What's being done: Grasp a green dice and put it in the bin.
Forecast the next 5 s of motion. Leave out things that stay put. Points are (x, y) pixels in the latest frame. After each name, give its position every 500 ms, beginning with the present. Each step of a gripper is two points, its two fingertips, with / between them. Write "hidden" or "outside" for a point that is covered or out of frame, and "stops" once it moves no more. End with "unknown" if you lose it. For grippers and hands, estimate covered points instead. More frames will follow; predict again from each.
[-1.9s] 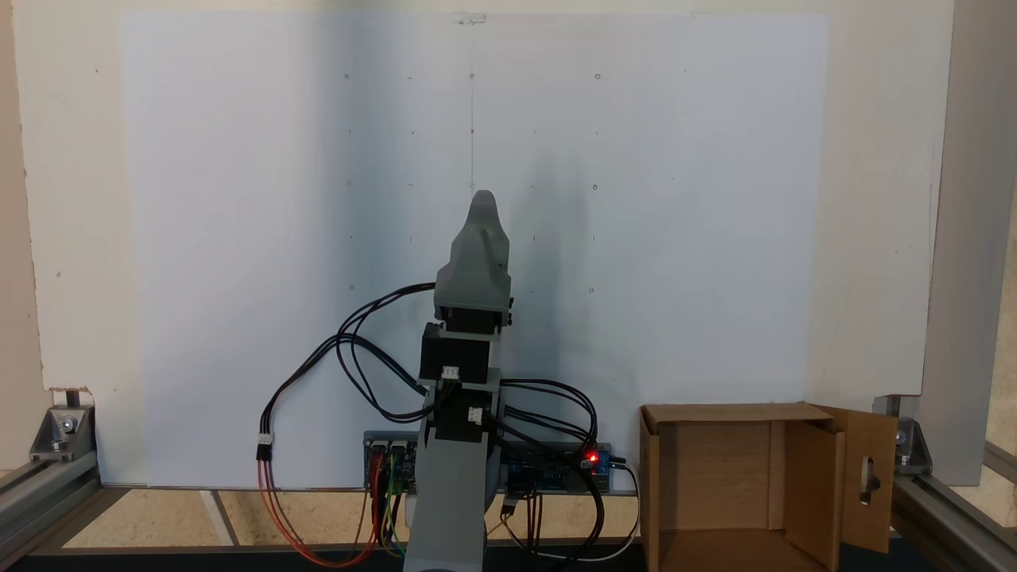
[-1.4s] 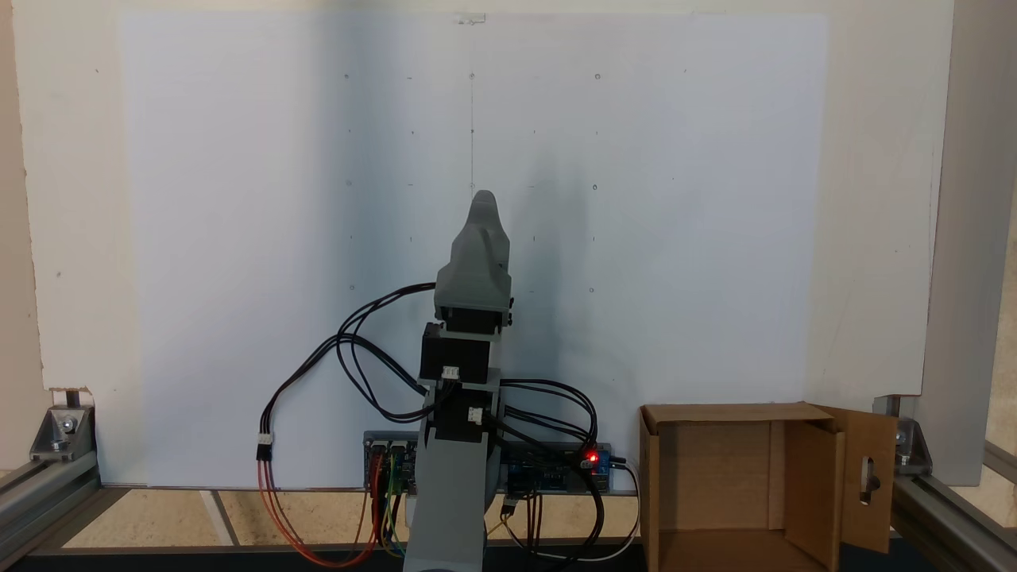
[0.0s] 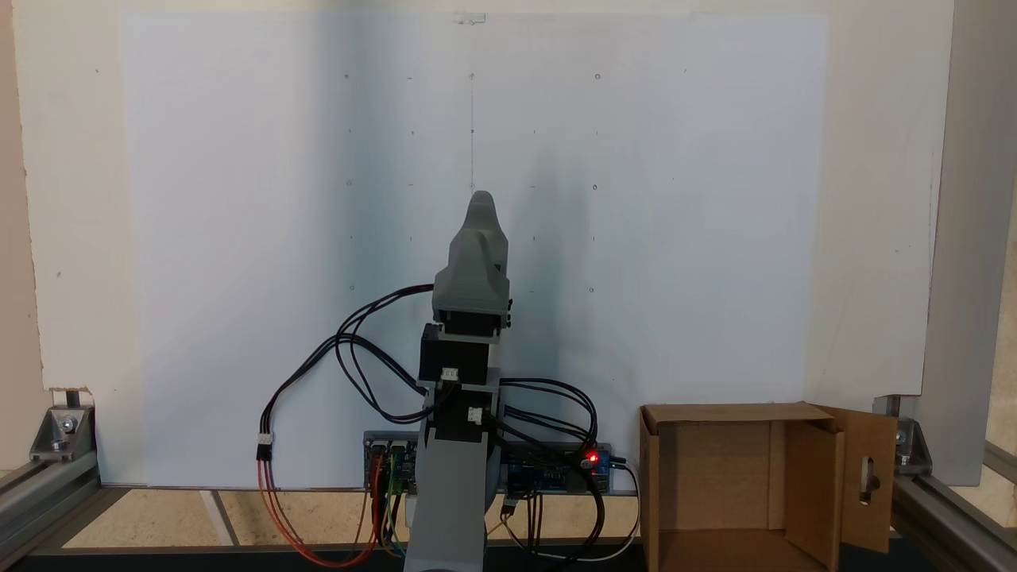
grey robot gripper: (481, 194)/(481, 202) (477, 173)/(477, 184) (474, 153)/(474, 165) (475, 173)/(475, 187) (475, 236)/(475, 250) (473, 261)/(473, 276) (472, 265)/(472, 284) (471, 269)/(470, 298) (466, 263)/(466, 305) (465, 255)/(464, 310) (467, 250)/(465, 311)

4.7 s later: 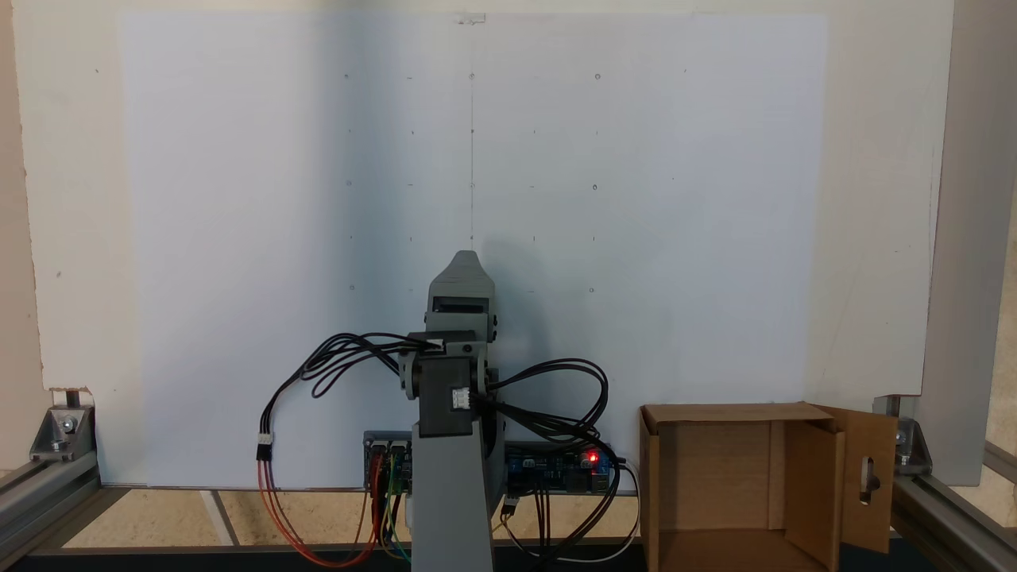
green dice: hidden hidden hidden hidden hidden hidden hidden hidden (743, 421) (736, 466) hidden
grey robot gripper: (466, 253)/(464, 311) (467, 248)/(465, 311) (470, 253)/(467, 315) (470, 262)/(467, 316) (469, 271)/(466, 316) (467, 268)/(462, 315) (505, 270)/(495, 316) (626, 327)/(599, 358) (766, 420)/(719, 428) (767, 474)/(713, 465) (811, 444)/(753, 457)

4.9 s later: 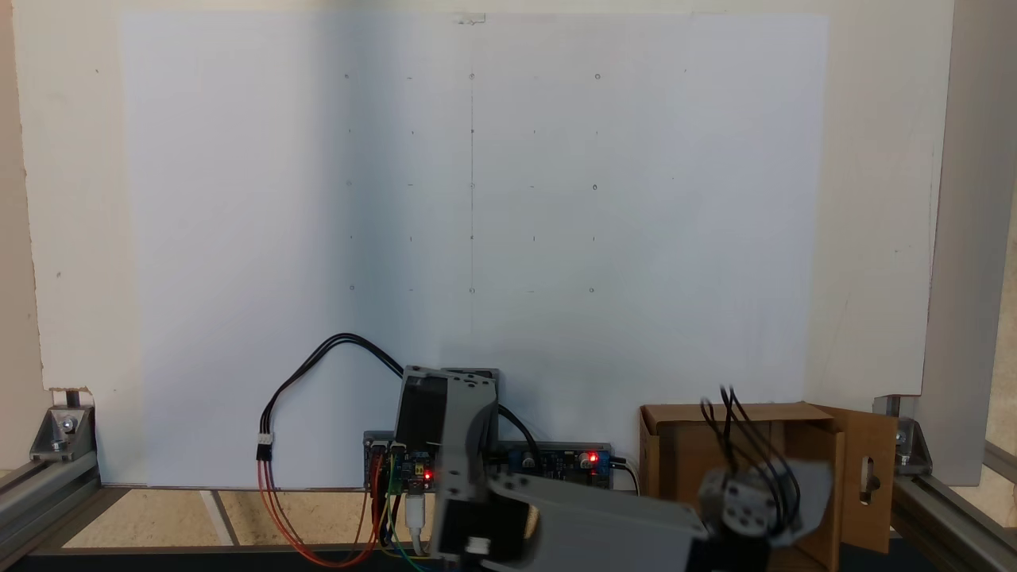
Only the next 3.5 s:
grey robot gripper: (820, 480)/(758, 488) (750, 210)/(718, 259) (435, 151)/(437, 172) (461, 140)/(461, 155) (479, 166)/(479, 177) (488, 185)/(488, 194) stops

